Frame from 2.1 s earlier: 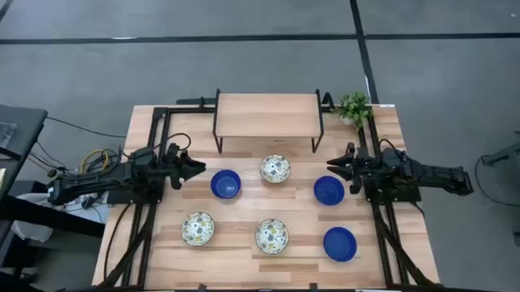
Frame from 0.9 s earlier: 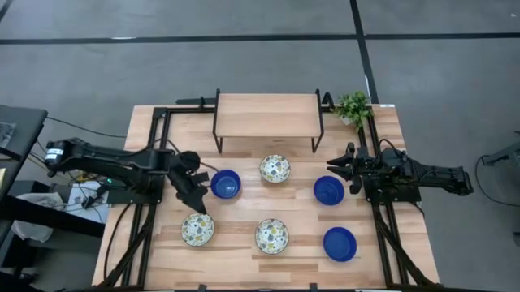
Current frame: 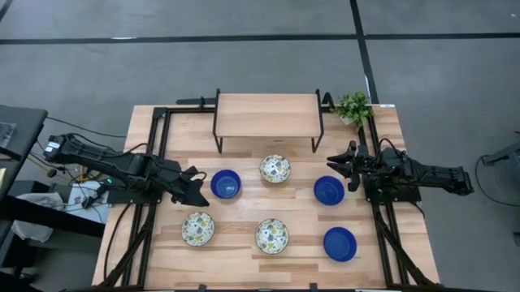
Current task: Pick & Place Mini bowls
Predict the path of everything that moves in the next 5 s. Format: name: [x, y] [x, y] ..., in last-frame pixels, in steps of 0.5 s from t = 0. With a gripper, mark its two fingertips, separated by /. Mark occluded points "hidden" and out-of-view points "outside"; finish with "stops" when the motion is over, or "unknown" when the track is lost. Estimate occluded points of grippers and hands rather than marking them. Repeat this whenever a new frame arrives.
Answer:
floral patterned bowl: [197, 229] [197, 229] [197, 229] [197, 229] [197, 229] [197, 229] [197, 229] [197, 231] [195, 236] [194, 242] [203, 241]
robot's left gripper: [206, 206]/[209, 206] [207, 228]/[212, 228] [182, 231]/[188, 232] [179, 227]/[186, 228] [176, 226]/[182, 227] [180, 225]/[186, 226] [181, 225]/[187, 227] [185, 226]/[190, 226] [188, 227]/[188, 227] [180, 237]/[180, 237] [192, 241]/[193, 241]

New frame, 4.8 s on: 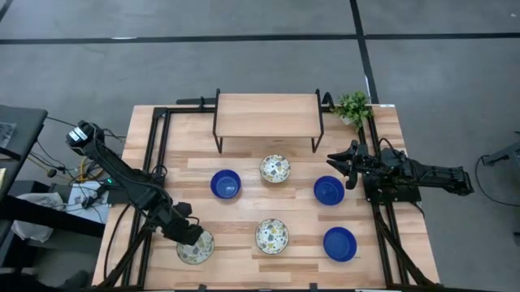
floral patterned bowl: [195, 246] [215, 234] [231, 212] [246, 194] [262, 182] [263, 137] [259, 99] [263, 91] [249, 97] [248, 101] [245, 105]
robot's left gripper: [185, 243]/[185, 243] [208, 231]/[208, 232] [225, 210]/[225, 210] [242, 192]/[242, 192] [257, 178]/[258, 178] [259, 135]/[259, 135] [250, 94]/[250, 94] [260, 87]/[261, 88] [238, 95]/[238, 95] [238, 99]/[238, 99] [234, 106]/[235, 106]

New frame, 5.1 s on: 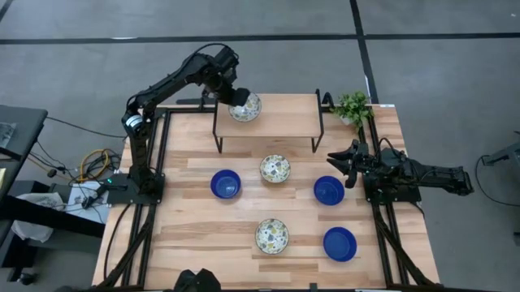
robot's left gripper: [235, 106]/[235, 106] [233, 109]/[233, 109] [230, 112]/[231, 112] [228, 110]/[228, 110] [228, 109]/[229, 109] [227, 108]/[229, 109] [227, 109]/[229, 109] [224, 105]/[230, 107] [216, 94]/[222, 95] [217, 98]/[223, 101] [229, 111]/[234, 115]

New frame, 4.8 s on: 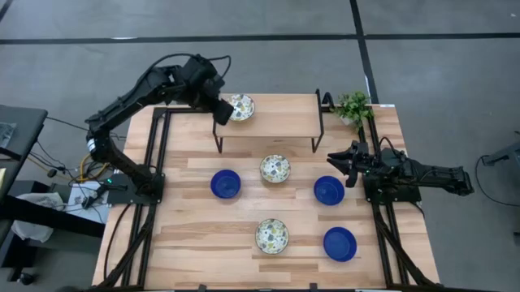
robot's left gripper: [225, 107]/[230, 112] [227, 121]/[231, 125] [225, 141]/[227, 146] [222, 151]/[223, 156] [217, 158]/[217, 163] [216, 168]/[216, 173] [216, 169]/[216, 174] [216, 169]/[216, 174] [216, 173]/[215, 178] stops
robot's right gripper: [326, 159]/[327, 156] [326, 160]/[327, 156] [326, 160]/[327, 156] [326, 159]/[327, 156] [329, 153]/[330, 149] [327, 157]/[326, 153] [307, 163]/[307, 157] [284, 167]/[284, 162] [277, 174]/[277, 169] [270, 173]/[270, 168] [278, 176]/[278, 171]

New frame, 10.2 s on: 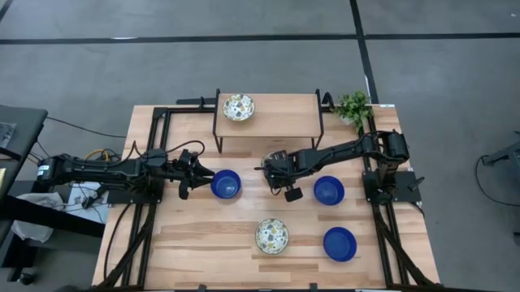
floral patterned bowl: [276, 165] [276, 165] [275, 168] [274, 170] [258, 160] [245, 144] [241, 115] [241, 97] stops
robot's right gripper: [279, 179]/[279, 179] [279, 180]/[279, 179] [279, 181]/[279, 181] [275, 184]/[275, 184] [261, 177]/[261, 177] [249, 159]/[249, 159] [247, 126]/[247, 125] [246, 112]/[246, 112] [244, 115]/[244, 115] stops

